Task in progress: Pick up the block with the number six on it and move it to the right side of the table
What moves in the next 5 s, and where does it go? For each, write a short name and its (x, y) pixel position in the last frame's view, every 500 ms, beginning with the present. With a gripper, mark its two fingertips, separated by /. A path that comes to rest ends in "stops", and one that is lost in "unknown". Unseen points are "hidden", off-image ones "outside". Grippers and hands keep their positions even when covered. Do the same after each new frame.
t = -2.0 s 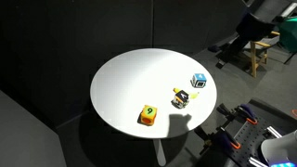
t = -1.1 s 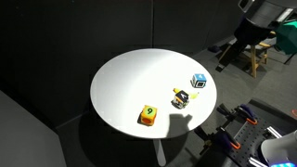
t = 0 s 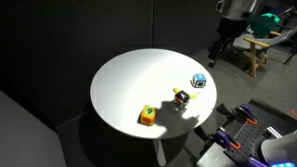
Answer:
gripper: (221, 59)/(211, 67) (211, 62)/(204, 71) (203, 63)/(197, 72) (199, 61)/(193, 70) (199, 61)/(193, 70) (188, 63)/(183, 72) (179, 71)/(174, 80) (170, 79)/(166, 89) (161, 88)/(157, 99) (155, 96)/(151, 107) (153, 101)/(149, 113)

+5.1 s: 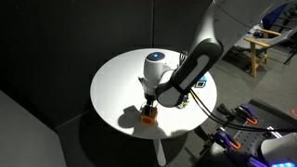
orange number six block: (148, 115) (149, 116) (149, 116) (149, 114) (148, 106) (150, 96) (153, 86) (159, 77) (166, 70) (173, 66) (178, 64)
gripper: (153, 102)/(149, 114) (153, 104)/(148, 116) (152, 105)/(147, 116) (151, 106)/(148, 113) (150, 99)/(148, 103) (153, 90)/(149, 92) (155, 81)/(152, 82) (162, 73)/(159, 73) (170, 66)/(167, 65) (176, 63)/(173, 62) (182, 61)/(178, 60)

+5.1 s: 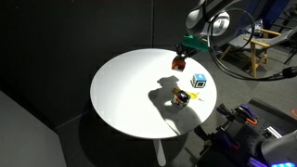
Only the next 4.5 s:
orange number six block: (179, 64) (184, 66) (186, 69) (187, 71) (186, 74) (183, 76) (181, 78) (180, 80) stops
gripper: (182, 61)/(179, 60) (188, 63)/(185, 62) (190, 66)/(187, 65) (191, 69)/(188, 68) (189, 72)/(185, 71) (189, 73)/(181, 72) (189, 73)/(178, 71) (184, 71)/(173, 71) (183, 73)/(172, 75) (187, 73)/(176, 77)

